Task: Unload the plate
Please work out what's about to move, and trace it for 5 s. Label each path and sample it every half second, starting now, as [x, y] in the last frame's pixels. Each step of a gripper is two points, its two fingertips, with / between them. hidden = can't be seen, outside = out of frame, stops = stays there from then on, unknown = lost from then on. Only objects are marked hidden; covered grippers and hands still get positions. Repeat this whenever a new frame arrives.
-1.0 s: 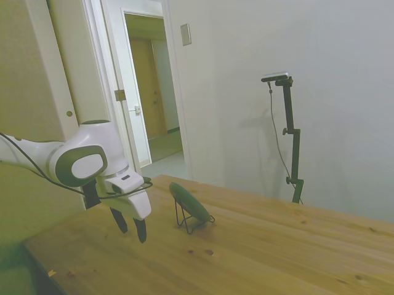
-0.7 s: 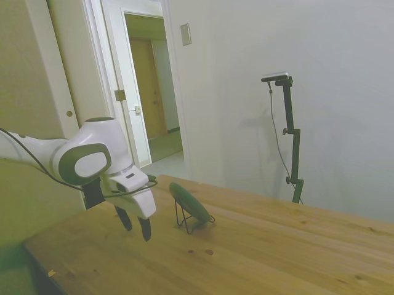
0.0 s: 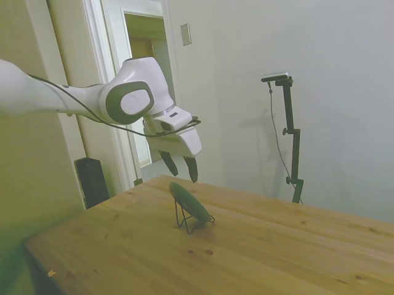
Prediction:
green plate: [190, 202] [190, 202] [190, 202] [190, 202] [190, 202] [190, 202] [189, 202] [189, 203] [191, 206] [191, 197] [190, 182]
gripper: [195, 180]/[177, 174] [193, 176]/[170, 171] [198, 169]/[174, 165] [193, 181]/[171, 171] [180, 183]/[161, 173] [174, 187]/[155, 175] [174, 192]/[158, 180] [175, 193]/[166, 186] [175, 189]/[173, 187] [177, 180]/[177, 180] [169, 162]/[169, 162]

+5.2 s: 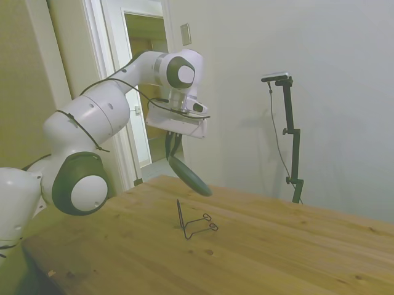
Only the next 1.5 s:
green plate: [190, 176] [211, 173] [221, 190] [225, 201]
gripper: [172, 158]/[172, 158] [192, 160]/[192, 160] [205, 177]/[205, 177] [209, 191]/[209, 191]

